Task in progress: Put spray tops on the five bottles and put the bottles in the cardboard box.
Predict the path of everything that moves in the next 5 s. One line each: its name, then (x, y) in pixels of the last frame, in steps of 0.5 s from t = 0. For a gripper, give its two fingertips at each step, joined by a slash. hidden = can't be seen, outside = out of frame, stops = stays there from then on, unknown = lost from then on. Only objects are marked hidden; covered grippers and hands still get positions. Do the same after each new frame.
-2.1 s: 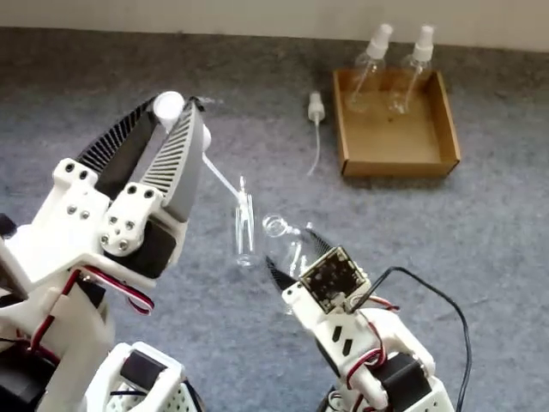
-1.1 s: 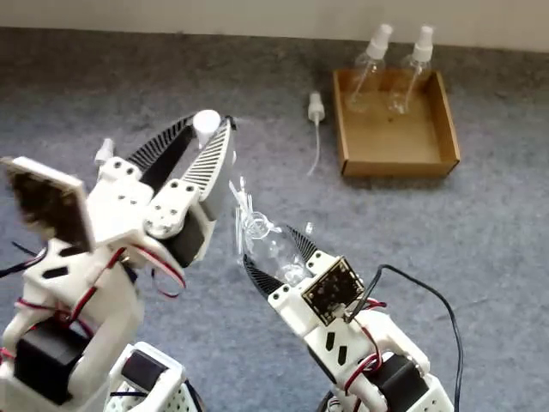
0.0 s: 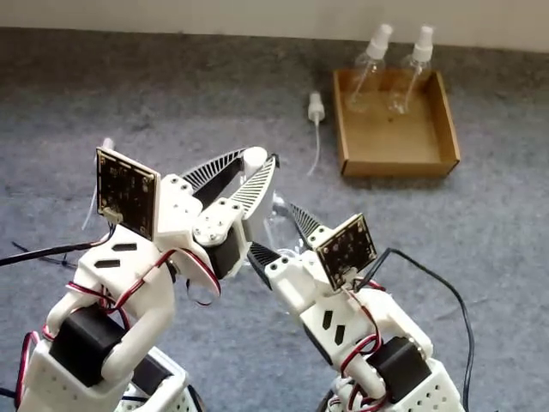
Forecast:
white spray top: (265, 179) (268, 179) (312, 156) (385, 111) (457, 66) (462, 75) (470, 81) (469, 73) (451, 68) (456, 58) (447, 56)
clear plastic bottle: (283, 231) (287, 228) (324, 202) (385, 152) (445, 103) (450, 110) (457, 111) (453, 103) (437, 97) (440, 88) (437, 88)
left gripper: (246, 151)/(274, 158) (248, 153)/(279, 160) (254, 158)/(298, 171) (239, 180)/(280, 192) (225, 203)/(261, 213) (202, 206)/(239, 213) (185, 213)/(223, 219) (187, 215)/(225, 220) stops
right gripper: (244, 235)/(284, 203) (250, 232)/(293, 201) (291, 202)/(339, 175) (355, 147)/(403, 136) (419, 93)/(467, 97) (427, 94)/(472, 100) (437, 93)/(479, 102) (432, 88)/(474, 98) (416, 83)/(458, 92) (419, 76)/(461, 84) (418, 70)/(457, 81)

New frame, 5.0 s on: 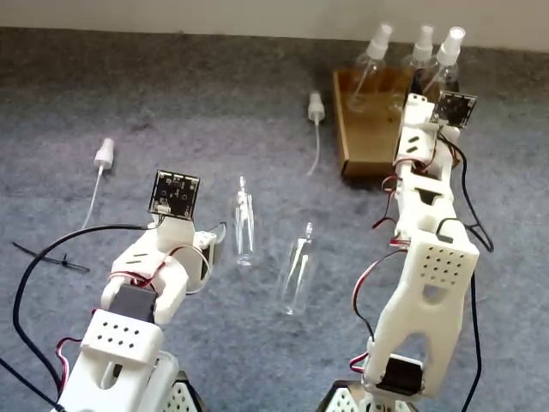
white spray top: (447, 56) (445, 63) (448, 75) (446, 81) (451, 82) (452, 85) (452, 89) (451, 96) (449, 106) stops
clear plastic bottle: (437, 88) (436, 94) (437, 105) (435, 111) (438, 111) (439, 114) (439, 118) (438, 125) (435, 133) stops
right gripper: (418, 70)/(457, 81) (416, 76)/(456, 86) (418, 88)/(456, 97) (418, 95)/(456, 103) (421, 97)/(460, 105) (423, 99)/(462, 107) (424, 102)/(463, 110) (424, 104)/(465, 113) (425, 104)/(468, 113) (425, 104)/(478, 120) (425, 105)/(486, 126)

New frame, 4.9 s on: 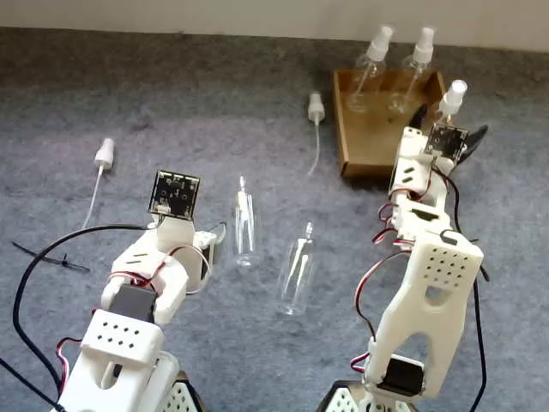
right gripper: (425, 105)/(486, 126) (441, 90)/(501, 117) (449, 64)/(517, 90) (445, 47)/(517, 70) (468, 9)/(542, 32) (460, 81)/(546, 108) (411, 207)/(488, 234) (387, 257)/(459, 280) (379, 287)/(449, 306) (377, 294)/(447, 312) (377, 294)/(447, 312)

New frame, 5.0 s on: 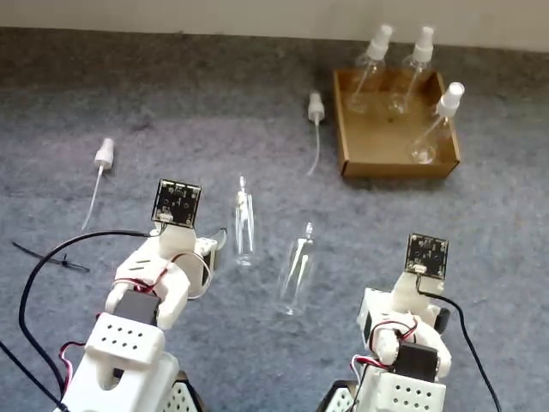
left gripper: (189, 223)/(226, 229) (189, 223)/(226, 229) (188, 230)/(224, 237) (171, 240)/(207, 241) (154, 250)/(190, 245) (150, 278)/(188, 278) (150, 284)/(188, 286) stops

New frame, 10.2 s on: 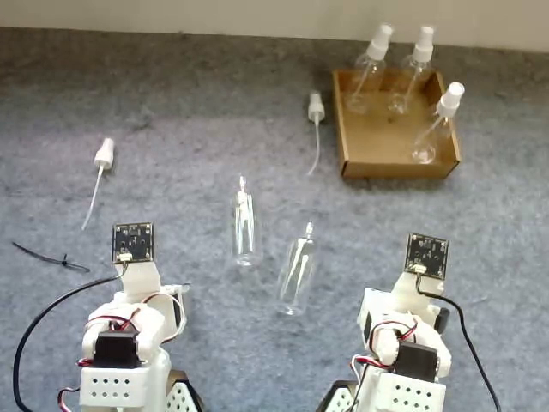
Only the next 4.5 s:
right gripper: (377, 294)/(447, 312) (377, 294)/(447, 312) (377, 294)/(447, 312) (377, 294)/(447, 312) (377, 294)/(447, 312) (377, 294)/(447, 312) (377, 294)/(447, 312) (380, 288)/(450, 307) (391, 262)/(463, 285) (402, 236)/(477, 263)

